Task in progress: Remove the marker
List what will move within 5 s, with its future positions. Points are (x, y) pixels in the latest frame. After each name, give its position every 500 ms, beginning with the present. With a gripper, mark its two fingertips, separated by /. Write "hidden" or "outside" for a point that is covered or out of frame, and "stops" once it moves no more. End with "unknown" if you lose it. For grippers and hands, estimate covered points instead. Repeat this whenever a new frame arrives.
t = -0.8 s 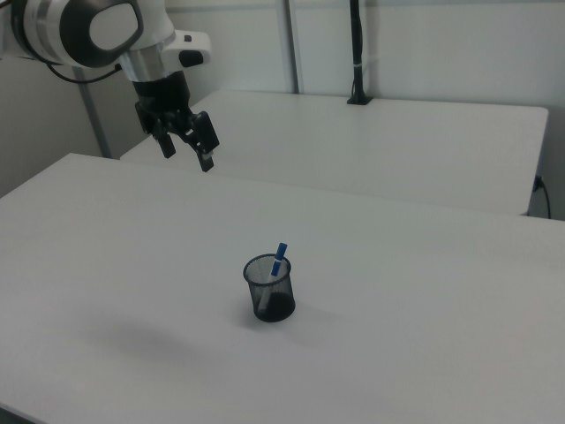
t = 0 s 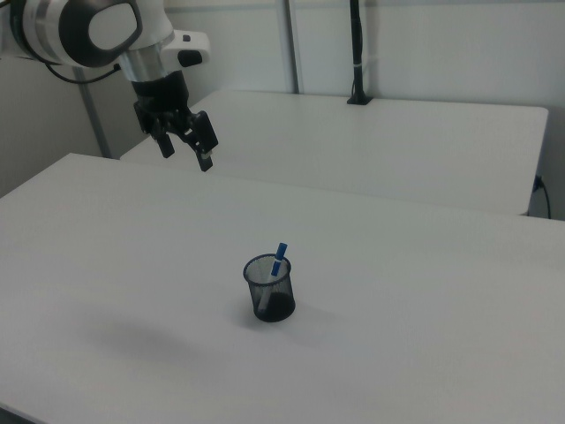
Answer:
blue and white marker: (272, 277) (272, 277) (272, 277) (272, 277) (272, 277) (272, 277) (274, 271) (277, 261) (259, 239) (225, 217) (207, 254)
gripper: (207, 167)/(173, 156) (211, 186)/(170, 179) (230, 218)/(192, 214) (238, 234)/(202, 229) (253, 231)/(219, 224) (289, 240)/(259, 234) (293, 254)/(277, 251) (291, 247)/(285, 246) (286, 195)/(281, 194) (236, 190)/(230, 189) (206, 257)/(200, 255)

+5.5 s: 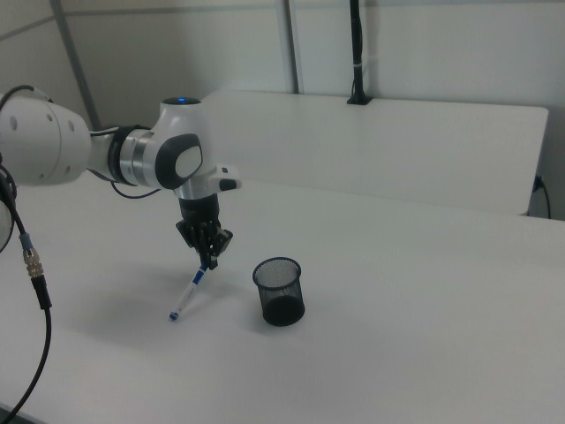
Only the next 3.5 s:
gripper: (214, 268)/(208, 266) (222, 271)/(206, 265) (229, 264)/(202, 256) (229, 217)/(198, 207) (214, 184)/(183, 174) (210, 180)/(180, 168) (229, 172)/(194, 162) (229, 170)/(194, 160)

